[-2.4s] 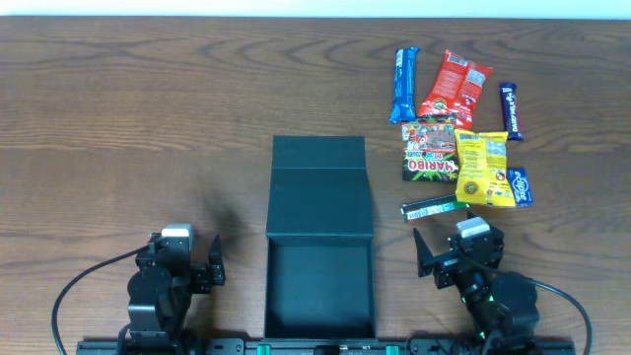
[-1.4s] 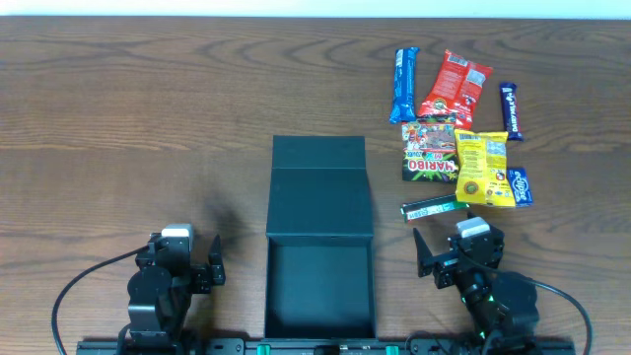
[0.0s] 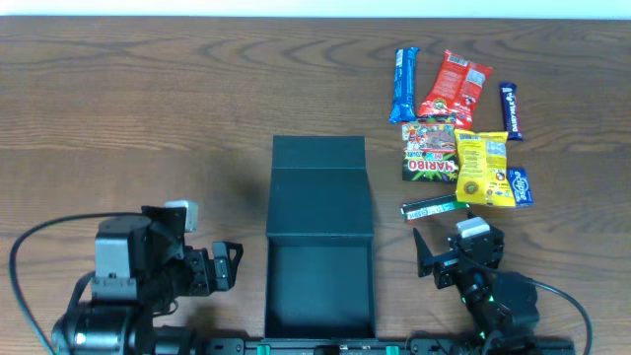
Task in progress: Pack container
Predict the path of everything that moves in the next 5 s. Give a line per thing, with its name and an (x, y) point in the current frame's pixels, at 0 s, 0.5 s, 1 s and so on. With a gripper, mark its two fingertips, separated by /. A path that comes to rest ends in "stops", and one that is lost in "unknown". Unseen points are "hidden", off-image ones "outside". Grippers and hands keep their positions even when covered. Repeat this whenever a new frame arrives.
dark green box with open lid: (319, 238) (319, 238) (319, 238) (320, 222) (321, 192) (322, 163) (322, 145) (322, 128) stops
robot's left gripper: (194, 248)/(241, 248) (226, 251)/(274, 266) (246, 247)/(296, 256) (269, 272)/(273, 272) (274, 244)/(275, 244) (274, 186)/(275, 186) (278, 144)/(279, 144) (256, 149)/(298, 148) (232, 134)/(284, 136) (210, 166)/(265, 171) (212, 154)/(267, 162)
robot's right gripper: (417, 231)/(467, 215) (417, 231)/(467, 215) (417, 231)/(467, 215) (417, 231)/(467, 215) (417, 231)/(467, 215) (417, 231)/(467, 215) (417, 231)/(467, 215) (417, 231)/(467, 215) (422, 223)/(474, 208) (406, 229)/(413, 220) (402, 186)/(437, 197)

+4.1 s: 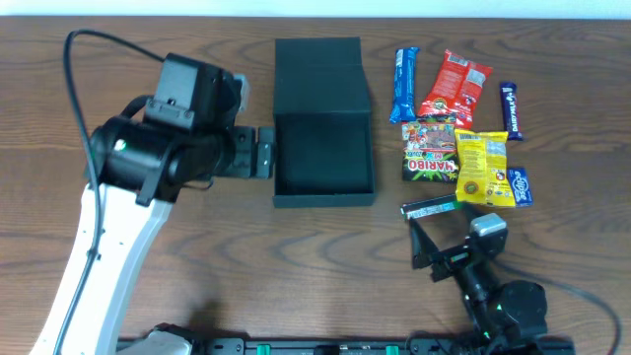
Haribo candy bag: (430, 149) (430, 149) (430, 149) (430, 149) (430, 149) (431, 148) (433, 147) (384, 156) (334, 165) (304, 170) (304, 173)
robot's left gripper: (223, 147)/(276, 151) (209, 168)/(265, 173) (212, 146)/(268, 154) (213, 138)/(269, 148) (215, 139)/(270, 148) (215, 139)/(271, 148) (214, 139)/(269, 148) (195, 138)/(253, 146) (123, 147)/(181, 136) (121, 152)/(177, 138) (123, 154)/(179, 140)
robot's right gripper: (413, 220)/(460, 204) (405, 231)/(410, 223) (407, 163)/(450, 176) (409, 153)/(451, 157) (407, 153)/(442, 153) (405, 157)/(433, 156) (419, 157)/(419, 157) (410, 118)/(410, 118) (342, 121)/(342, 121) (322, 142)/(322, 142) (307, 183)/(307, 183)

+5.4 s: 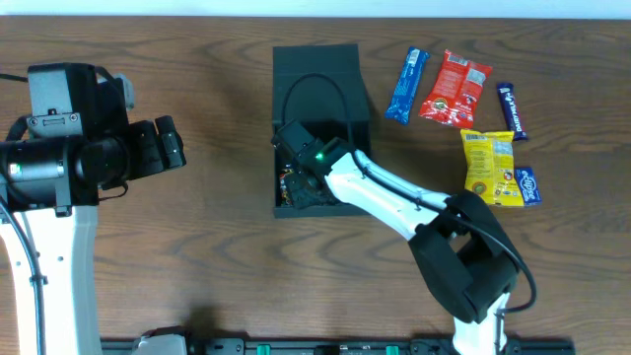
robot's right gripper: (308, 195)/(308, 195) (316, 181)/(316, 181) (299, 210)/(317, 194) (295, 211)/(308, 195) (297, 202)/(299, 199) (297, 200)/(297, 200) (301, 151)/(301, 151) (307, 141)/(307, 141) (296, 178)/(296, 178) (299, 194)/(299, 194) (292, 186)/(292, 186)

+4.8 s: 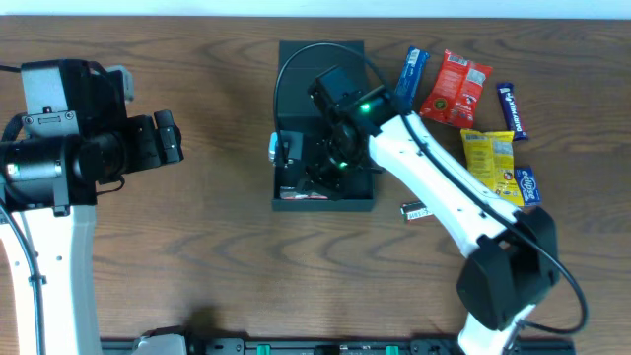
Haribo candy bag: (306, 185) (305, 172) (307, 163) stops
red snack bag: (456, 89) (456, 89) (456, 89) (456, 89) (456, 89) (456, 89) (456, 89) (455, 89) (450, 89) (459, 79) (446, 73)
robot's left gripper: (121, 143)/(177, 132) (121, 143)/(177, 132) (120, 144)/(177, 133) (141, 144)/(192, 134) (205, 160)/(246, 149) (228, 140)/(265, 128) (230, 140)/(266, 127) (233, 141)/(269, 128) (234, 141)/(269, 128) (235, 141)/(270, 128) (229, 136)/(264, 123)
robot's right gripper: (298, 193)/(298, 193) (284, 173)/(289, 158) (279, 154)/(297, 126) (327, 137)/(327, 137) (400, 93)/(400, 93) (469, 92)/(480, 95) (473, 80)/(494, 88) (470, 78)/(488, 89) (469, 82)/(472, 84) (463, 85)/(463, 85) (469, 34)/(469, 34)

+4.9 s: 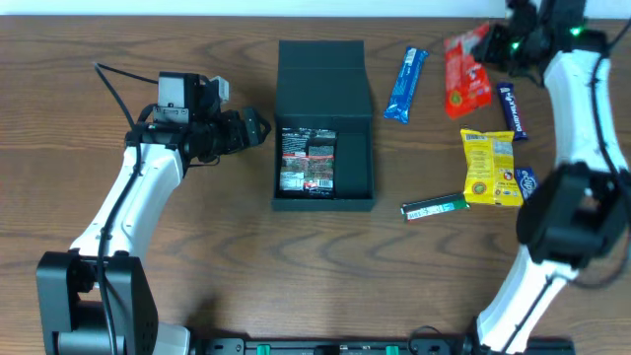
red snack bag: (467, 71) (360, 80) (312, 139) (310, 169) (312, 168) (311, 166) (303, 159) (304, 156) (298, 157) stops
robot's left gripper: (233, 139)/(269, 126) (199, 132)/(232, 115) (183, 130)/(215, 113) (184, 130)/(217, 113) (184, 129)/(217, 114) (185, 134)/(218, 118) (186, 140)/(219, 124) stops
robot's right gripper: (473, 47)/(473, 47) (361, 61)/(361, 61) (316, 121)/(316, 121) (317, 147)/(317, 147) (312, 143)/(331, 155) (333, 164)/(333, 164) (320, 158)/(320, 158) (304, 148)/(304, 148) (300, 152)/(300, 152) (300, 149)/(300, 149) (298, 151)/(308, 154)

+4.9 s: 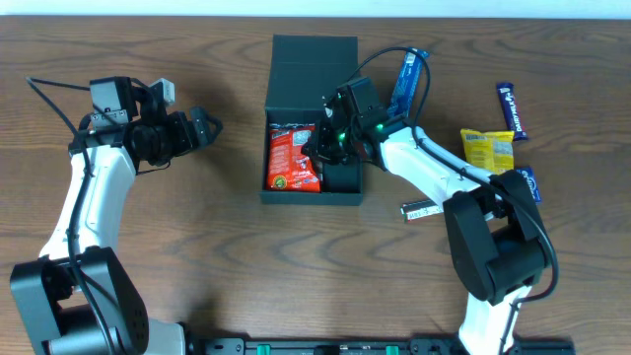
yellow snack bag: (491, 168) (491, 168) (491, 168) (491, 168) (491, 168) (492, 168) (493, 168) (419, 162) (340, 156) (306, 155) (302, 160)
robot's left gripper: (186, 140)/(219, 125) (186, 140)/(219, 125) (186, 142)/(221, 127) (212, 140)/(250, 134) (211, 141)/(249, 134) (211, 141)/(249, 133) (211, 141)/(249, 134) (205, 140)/(243, 131) (169, 143)/(206, 128) (146, 145)/(183, 128) (147, 147)/(184, 130)
robot's right gripper: (302, 152)/(303, 152) (293, 142)/(324, 153) (340, 142)/(340, 142) (472, 128)/(500, 135) (473, 151)/(505, 155) (459, 155)/(490, 156) (479, 158)/(479, 158) (460, 113)/(460, 113) (317, 113)/(317, 113) (296, 136)/(296, 136) (285, 143)/(288, 142)

